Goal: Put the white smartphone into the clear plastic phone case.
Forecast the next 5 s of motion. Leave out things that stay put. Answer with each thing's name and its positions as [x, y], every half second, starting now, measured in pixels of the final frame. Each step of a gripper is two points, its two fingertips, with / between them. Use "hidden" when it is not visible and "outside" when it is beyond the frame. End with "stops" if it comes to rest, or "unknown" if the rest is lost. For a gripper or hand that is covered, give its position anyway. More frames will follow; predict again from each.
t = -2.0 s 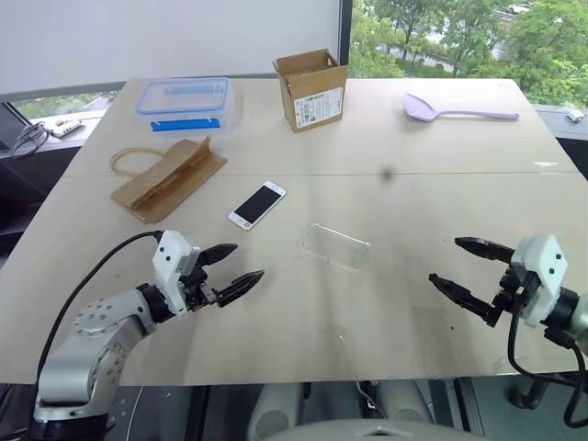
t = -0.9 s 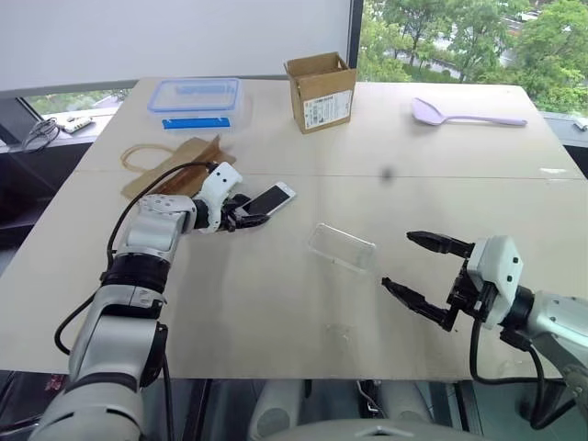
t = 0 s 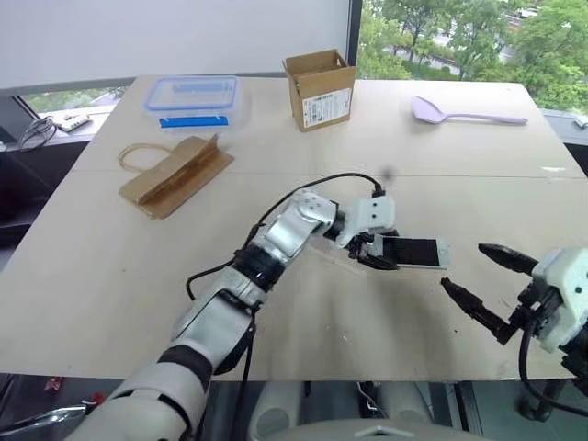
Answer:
white smartphone: [409, 252] [404, 256] [412, 256] [409, 254] [415, 266] [414, 269] [409, 247] [398, 231] [383, 228] [370, 233] [357, 233]
clear plastic phone case: [341, 248] [331, 247] [337, 246] [335, 246] [336, 245] [332, 242] [334, 249] [349, 237] stops
left gripper: [399, 234]/[400, 267] [379, 217]/[378, 257] [330, 241]/[338, 287] [314, 241]/[329, 282] [333, 244]/[338, 268] [338, 254]/[339, 257] [339, 260]/[339, 264] [359, 243]/[360, 251] [317, 241]/[329, 262] [284, 245]/[303, 274] [273, 257]/[291, 287]
right gripper: [478, 245]/[441, 280] [437, 251]/[413, 289] [416, 233]/[407, 271] [423, 240]/[417, 271] [432, 257]/[421, 287] [435, 265]/[420, 293] [428, 242]/[413, 272] [416, 222]/[405, 256] [397, 215]/[392, 248] [381, 216]/[381, 249] [368, 215]/[369, 247]

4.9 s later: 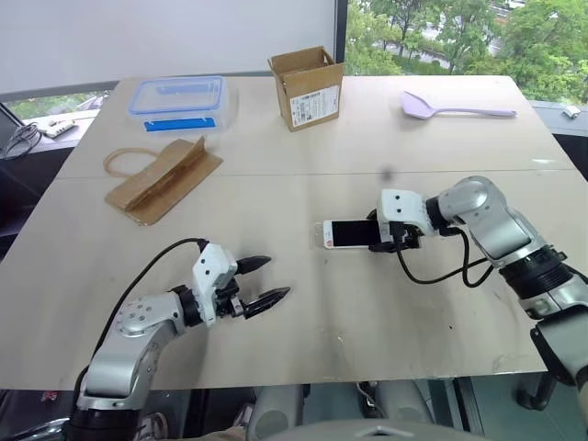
white smartphone: [356, 233] [361, 229] [365, 232] [369, 236] [370, 238] stops
clear plastic phone case: [345, 236] [346, 235] [346, 238] [345, 242] [346, 244] stops
left gripper: [272, 258]/[290, 288] [276, 254]/[294, 285] [278, 254]/[296, 284] [279, 254]/[298, 284] [281, 252]/[299, 283] [280, 250]/[300, 282] [283, 247]/[302, 278] [288, 247]/[306, 278] stops
right gripper: [367, 216]/[368, 248] [371, 211]/[372, 243] [375, 214]/[376, 246] [379, 219]/[380, 249] [380, 221]/[382, 252] [379, 223]/[382, 259] [355, 219]/[356, 229] [340, 232]/[340, 235] [335, 239]/[335, 243] [335, 245]/[335, 249] [339, 224]/[339, 227]

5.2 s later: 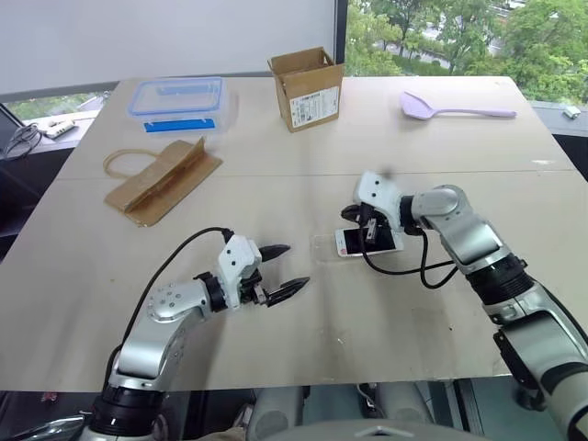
white smartphone: [369, 241] [370, 245] [371, 247] [370, 245] [369, 242] [368, 241] [368, 241] [367, 243] [370, 241] [364, 242] [350, 244]
left gripper: [291, 246]/[311, 277] [291, 248]/[310, 279] [290, 250]/[309, 280] [290, 248]/[310, 279] [290, 251]/[309, 281] [290, 251]/[309, 281] [291, 249]/[311, 280] [293, 248]/[312, 277] [297, 247]/[309, 266] [307, 251]/[308, 254] [316, 250]/[317, 253]
right gripper: [341, 212]/[341, 215] [343, 219]/[343, 223] [352, 236]/[353, 240] [370, 267]/[370, 271] [366, 263]/[366, 267] [352, 252]/[352, 256] [338, 241]/[338, 244] [342, 233]/[342, 237] [376, 207]/[376, 211] [404, 230]/[404, 233] [381, 236]/[381, 239]

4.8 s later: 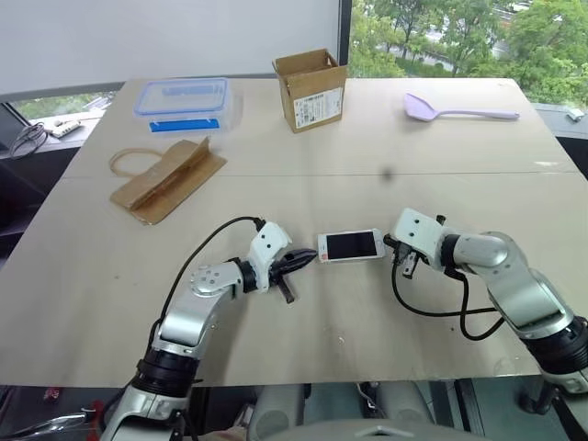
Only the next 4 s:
white smartphone: [351, 245] [348, 243] [350, 244] [349, 244] [347, 248] [349, 255] [345, 261] [351, 252] [355, 253]
clear plastic phone case: [350, 248] [348, 245] [350, 247] [349, 246] [347, 250] [349, 255] [345, 262] [351, 253] [356, 254]
left gripper: [316, 251]/[317, 254] [315, 250]/[316, 253] [310, 234]/[311, 237] [335, 238]/[336, 241] [344, 247]/[345, 250] [347, 250]/[348, 253] [347, 254]/[348, 256] [334, 236]/[340, 243] [297, 232]/[321, 254]
right gripper: [383, 238]/[383, 241] [379, 233]/[379, 236] [402, 228]/[402, 232] [377, 232]/[377, 236] [367, 239]/[367, 243] [372, 243]/[372, 246] [367, 254]/[367, 257] [390, 245]/[385, 251] [448, 249]/[421, 272]

